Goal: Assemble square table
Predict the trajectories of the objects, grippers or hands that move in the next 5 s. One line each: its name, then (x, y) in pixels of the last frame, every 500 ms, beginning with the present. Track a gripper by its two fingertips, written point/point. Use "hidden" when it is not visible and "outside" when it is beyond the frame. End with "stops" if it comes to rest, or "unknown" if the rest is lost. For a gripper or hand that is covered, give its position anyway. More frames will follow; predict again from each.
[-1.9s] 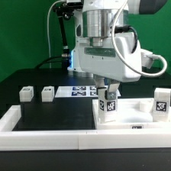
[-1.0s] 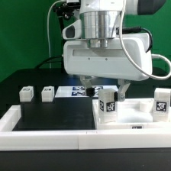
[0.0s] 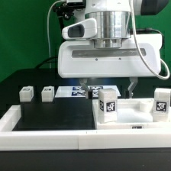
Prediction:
white table leg with tags: (162, 106) (162, 106) (161, 106) (161, 106) (162, 106) (162, 105) (161, 105) (159, 105) (159, 106) (159, 106) (157, 106)
gripper: (93, 99)/(124, 98) (96, 99)/(120, 98) (101, 99)/(115, 98) (99, 98)/(113, 99) (102, 98)/(114, 99) (104, 97)/(112, 99) (105, 97)/(111, 99) (96, 97)/(119, 100) (93, 98)/(124, 99) (89, 98)/(120, 97) (91, 98)/(114, 98)

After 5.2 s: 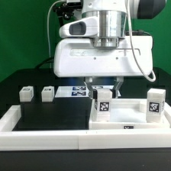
white table leg with tags: (156, 107) (156, 107) (159, 106) (159, 105) (160, 103) (160, 106) stops
gripper: (96, 98)/(110, 98) (96, 98)/(110, 98) (97, 98)/(110, 99) (100, 98)/(110, 99) (101, 97)/(107, 99) (94, 96)/(113, 100) (90, 97)/(119, 99) (90, 98)/(121, 99) (90, 98)/(120, 98) (99, 98)/(113, 98) (99, 98)/(113, 98)

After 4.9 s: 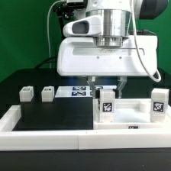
white square tabletop: (131, 117) (132, 117) (128, 117) (126, 117) stops
white table leg with tags: (107, 107) (106, 107) (99, 107) (96, 106) stops
white table leg with tags: (159, 106) (160, 106) (154, 108) (151, 108) stops
gripper: (99, 98)/(113, 98) (99, 97)/(113, 98) (92, 97)/(105, 98) (85, 96)/(109, 99) (92, 79)/(118, 81) (93, 77)/(119, 78) (107, 76)/(125, 80) (113, 77)/(127, 83) (117, 77)/(128, 83) (126, 82)/(131, 92) (126, 84)/(130, 94)

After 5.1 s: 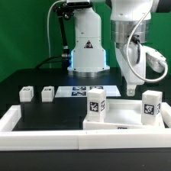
white square tabletop: (126, 117) (126, 117) (126, 117) (126, 117) (128, 117) (131, 116) (127, 116) (123, 115) (121, 115) (117, 113) (116, 110)
white table leg with tags: (96, 106) (96, 106) (96, 106) (96, 106) (99, 106) (108, 107) (107, 108) (107, 109) (110, 109) (123, 108) (136, 104)
white table leg with tags: (151, 108) (151, 108) (151, 108) (151, 108) (154, 108) (161, 105) (158, 104) (156, 103) (155, 101) (150, 95) (145, 90)
gripper: (125, 84)/(130, 94) (129, 91)/(133, 101) (128, 94)/(133, 104) (126, 96)/(131, 107) (126, 98)/(129, 105) (127, 101)/(127, 102) (127, 101)/(127, 102) (113, 99)/(114, 100) (106, 100)/(107, 100) (92, 101)/(94, 101) (88, 101)/(90, 102)

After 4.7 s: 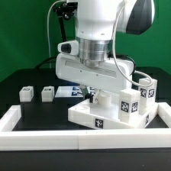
white square tabletop: (114, 112) (117, 110) (118, 106) (111, 103) (107, 102) (95, 102) (103, 106) (108, 109) (114, 110) (133, 116) (134, 116)
white table leg with tags: (129, 107) (141, 102) (149, 94) (141, 89) (134, 85) (120, 83) hidden hidden hidden hidden hidden
white table leg with tags: (147, 93) (144, 88) (128, 83) (112, 80) hidden (78, 81) (80, 84) (85, 87) (91, 87) (103, 91) (104, 91)
gripper: (89, 101)/(91, 102) (87, 101)/(90, 102) (85, 103)/(88, 103) (82, 103)/(84, 103) (88, 105)/(89, 105) (84, 107)/(85, 106) (98, 112)/(97, 111) (104, 118)/(104, 117) (111, 120)/(111, 118) (129, 127)/(128, 126) (130, 127)/(129, 125)

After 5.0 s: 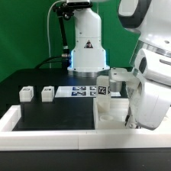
gripper: (130, 127)/(129, 125) (126, 127)/(125, 120) (125, 127)/(123, 111) (121, 104)/(122, 93) (109, 86)/(123, 80) (109, 86)/(122, 80) (96, 76)/(119, 74) (85, 73)/(111, 71) (83, 73)/(109, 71) (63, 72)/(90, 70) (54, 76)/(79, 75)

